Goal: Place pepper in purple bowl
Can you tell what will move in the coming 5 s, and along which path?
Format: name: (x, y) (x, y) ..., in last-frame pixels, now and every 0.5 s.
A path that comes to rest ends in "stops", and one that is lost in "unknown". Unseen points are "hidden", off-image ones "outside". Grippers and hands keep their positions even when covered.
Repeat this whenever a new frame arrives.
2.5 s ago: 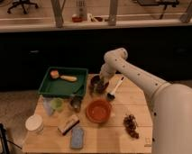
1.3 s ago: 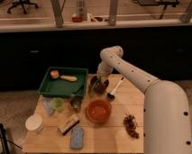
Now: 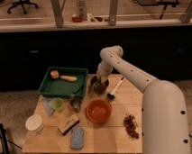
green chili pepper: (93, 87) (95, 88) (96, 87) stops

